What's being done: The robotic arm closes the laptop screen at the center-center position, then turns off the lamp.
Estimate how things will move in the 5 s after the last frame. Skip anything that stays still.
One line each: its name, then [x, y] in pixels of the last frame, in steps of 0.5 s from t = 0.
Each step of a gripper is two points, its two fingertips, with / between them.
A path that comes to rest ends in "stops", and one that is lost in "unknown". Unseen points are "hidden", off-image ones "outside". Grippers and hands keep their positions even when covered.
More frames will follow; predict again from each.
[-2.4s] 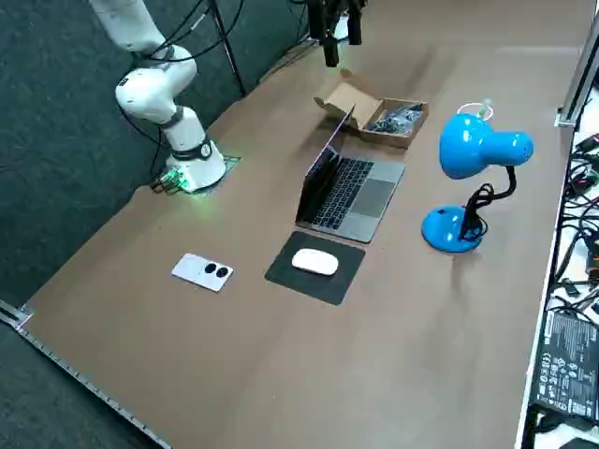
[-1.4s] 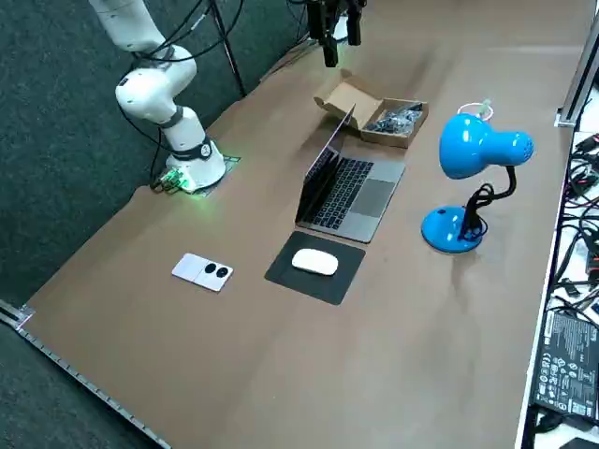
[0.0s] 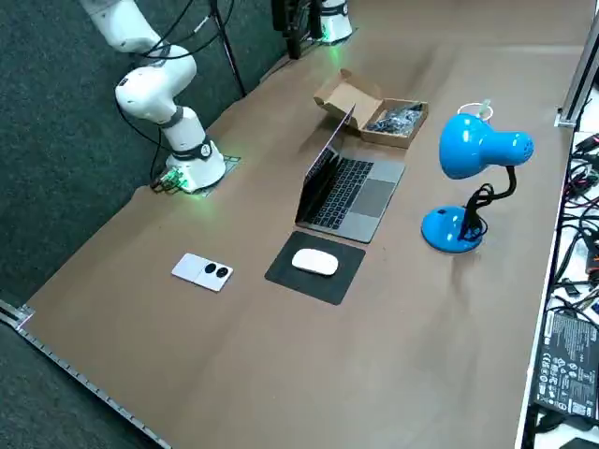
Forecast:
silver laptop: [347, 185] [347, 185] [347, 185] [347, 185] [347, 185] [347, 185] [348, 185] [349, 186] [350, 190] [350, 194] [351, 197]
black robot gripper: [295, 57]/[316, 37] [293, 71]/[309, 56] [290, 85]/[301, 75] [288, 99]/[294, 94] [297, 122]/[302, 117] [306, 143]/[310, 138] [315, 151]/[319, 146] [328, 152]/[332, 148] [340, 164]/[343, 159] [352, 175]/[355, 170] [363, 186]/[366, 181]

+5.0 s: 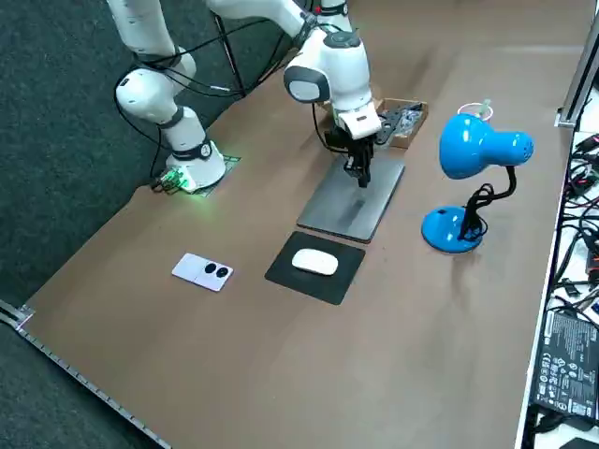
black robot gripper: [363, 186]/[366, 181] [364, 190]/[368, 185] [375, 181]/[378, 177] [386, 173]/[389, 168] [391, 162]/[394, 157] [396, 151]/[399, 147] [401, 139]/[404, 136] [416, 150]/[420, 146] [431, 161]/[435, 157] [446, 171]/[450, 167] [449, 185]/[453, 181]

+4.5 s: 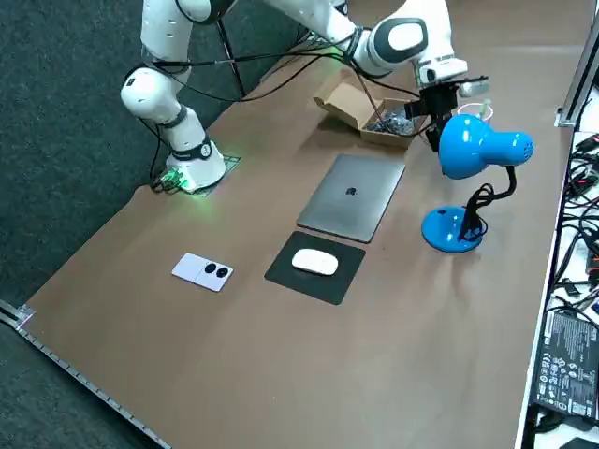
black robot gripper: [446, 171]/[450, 167] [449, 185]/[453, 181] [451, 195]/[454, 191] [449, 200]/[453, 196] [448, 204]/[452, 200] [447, 207]/[450, 203] stops

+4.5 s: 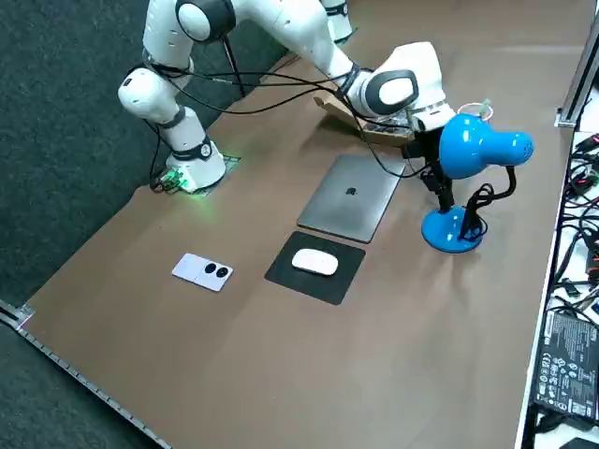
black robot gripper: [445, 211]/[448, 207] [445, 211]/[449, 207] [445, 211]/[449, 207] [446, 211]/[449, 208] [448, 201]/[451, 197] [449, 190]/[453, 187] [448, 179]/[452, 175] [430, 166]/[434, 162] [412, 153]/[417, 149] [387, 116]/[393, 112] [362, 81]/[369, 74]

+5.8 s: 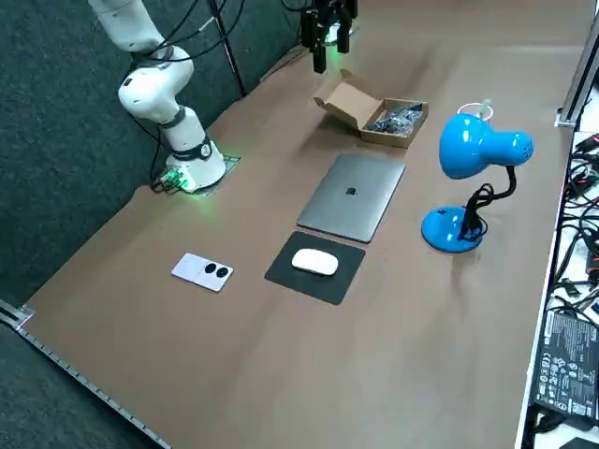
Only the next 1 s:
black robot gripper: [320, 72]/[343, 51] [315, 70]/[338, 48] [311, 67]/[333, 45]

